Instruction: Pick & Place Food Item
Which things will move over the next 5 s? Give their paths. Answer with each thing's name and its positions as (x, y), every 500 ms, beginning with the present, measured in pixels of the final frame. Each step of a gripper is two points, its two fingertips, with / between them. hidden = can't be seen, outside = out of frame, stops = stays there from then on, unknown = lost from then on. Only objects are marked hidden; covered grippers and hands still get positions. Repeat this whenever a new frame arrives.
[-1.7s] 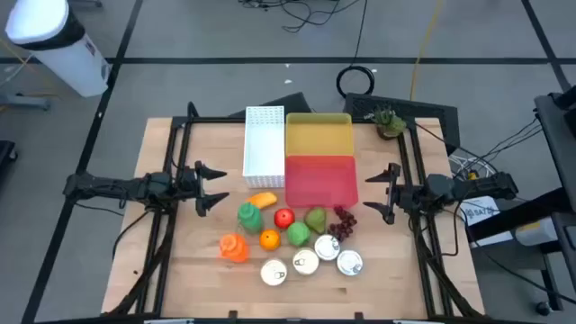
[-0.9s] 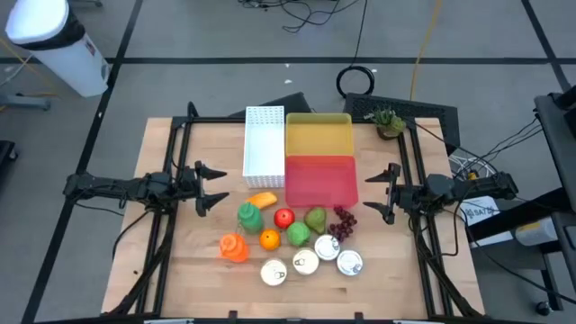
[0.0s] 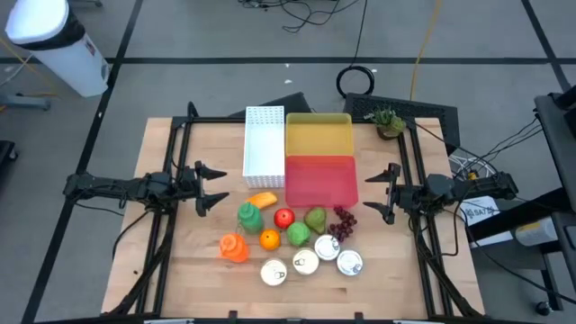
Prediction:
robot's left gripper: (228, 175)/(230, 195) (228, 175)/(230, 195) (228, 175)/(230, 195) (228, 175)/(230, 195) (228, 175)/(230, 195) (228, 174)/(230, 194) (224, 167)/(226, 188) (230, 173)/(230, 193) (246, 190)/(247, 215) (244, 191)/(248, 215) (246, 195)/(248, 218)

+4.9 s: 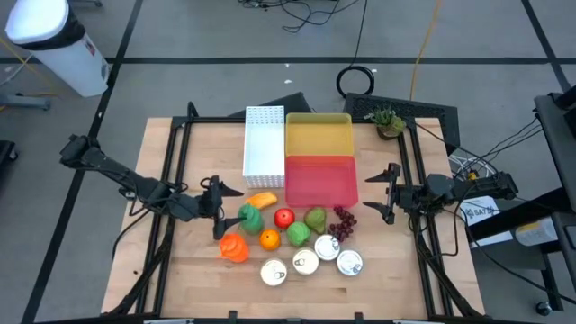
green bottle: (250, 218) (250, 218) (250, 218) (251, 217) (253, 214) (251, 210) (252, 203) (252, 195) (247, 193) (218, 211) (189, 229)
orange bottle: (234, 248) (235, 248) (236, 248) (240, 249) (261, 257) (246, 258) (243, 261) (242, 265) stops
robot's left gripper: (245, 195)/(248, 218) (247, 198)/(250, 221) (249, 198)/(252, 221) (247, 202)/(249, 223) (249, 203)/(251, 214) (250, 194)/(254, 209) (251, 193)/(254, 210) (253, 192)/(255, 206) (244, 155)/(249, 170) (244, 144)/(247, 150) (219, 195)/(224, 210)

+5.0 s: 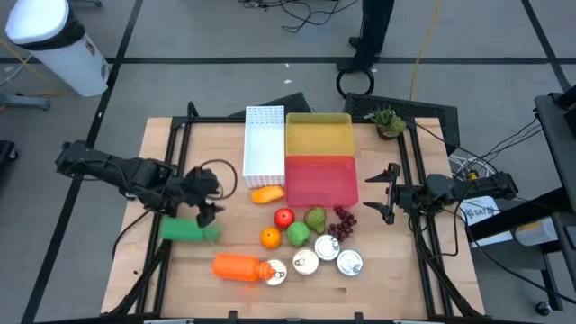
green bottle: (189, 229) (196, 236) (203, 243) (202, 240) (194, 226) (192, 218) (189, 211) (184, 204) (186, 202) (190, 207) (201, 218)
robot's left gripper: (219, 195)/(224, 210) (219, 208)/(223, 223) (221, 218)/(230, 236) (221, 222)/(225, 234) (223, 221)/(225, 224) (208, 203)/(209, 221) (181, 201)/(190, 221) (185, 199)/(198, 217) (182, 186)/(197, 202) (184, 188)/(197, 203) (208, 205)/(214, 222)

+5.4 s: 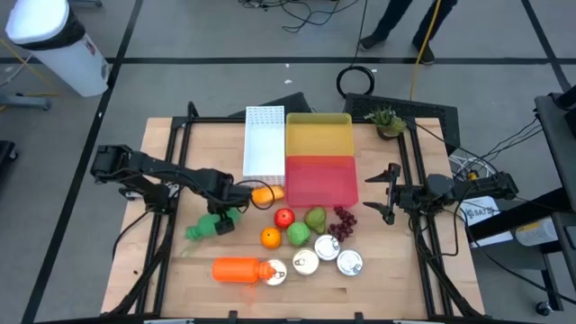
green bottle: (214, 223) (220, 222) (239, 206) (269, 193) (277, 182) (271, 181) (270, 190) (269, 197) (267, 200) (270, 199) (272, 201)
robot's left gripper: (218, 210)/(224, 227) (227, 209)/(230, 222) (244, 195)/(248, 208) (280, 184)/(279, 200) (279, 173)/(280, 188) (261, 176)/(263, 190) (263, 184)/(264, 197) (261, 192)/(261, 205) (259, 192)/(260, 206) (263, 196)/(263, 210) (265, 197)/(265, 211)
robot's right gripper: (362, 203)/(364, 183) (362, 203)/(364, 183) (362, 203)/(364, 183) (365, 199)/(368, 178) (388, 221)/(380, 198) (368, 190)/(367, 171) (320, 197)/(322, 175) (273, 202)/(275, 177) (272, 214)/(270, 189) stops

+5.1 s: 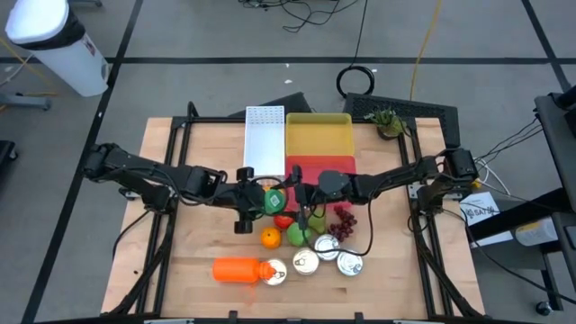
green bottle: (273, 202) (265, 210) (290, 178) (301, 170) (308, 170) (297, 168) (286, 165) (276, 171) (285, 191) (285, 189) (292, 185)
robot's left gripper: (265, 196)/(265, 210) (262, 183)/(262, 203) (249, 171)/(251, 193) (262, 164)/(266, 185) (270, 160)/(276, 185) (279, 163)/(283, 190) (279, 171)/(280, 187) (253, 168)/(258, 182) (272, 183)/(275, 198) (268, 173)/(272, 194) (262, 162)/(268, 185)
robot's right gripper: (272, 211)/(270, 190) (274, 215)/(271, 195) (308, 186)/(309, 164) (337, 181)/(337, 158) (336, 182)/(336, 158) (331, 188)/(329, 164) (328, 190)/(327, 164) (312, 187)/(316, 159) (287, 207)/(287, 181) (289, 198)/(290, 185) (287, 192)/(288, 179)

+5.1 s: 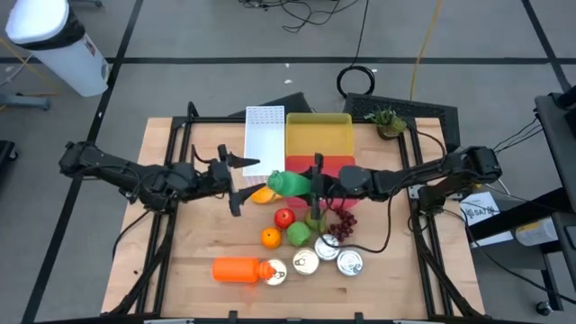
green bottle: (293, 184) (294, 183) (294, 183) (294, 183) (293, 183) (286, 164) (276, 141) (266, 118) (268, 119) stops
robot's left gripper: (261, 161)/(267, 184) (275, 173)/(277, 197) (279, 168)/(282, 192) (281, 166)/(284, 189) (288, 168)/(290, 185) (248, 127)/(256, 141) (243, 103)/(254, 112) (259, 104)/(268, 109) (265, 109)/(275, 115) (263, 107)/(277, 117) (243, 133)/(255, 146)
robot's right gripper: (287, 191)/(288, 179) (285, 189)/(286, 176) (284, 191)/(286, 178) (284, 194)/(285, 181) (284, 193)/(285, 180) (297, 188)/(301, 166) (298, 184)/(303, 161) stops

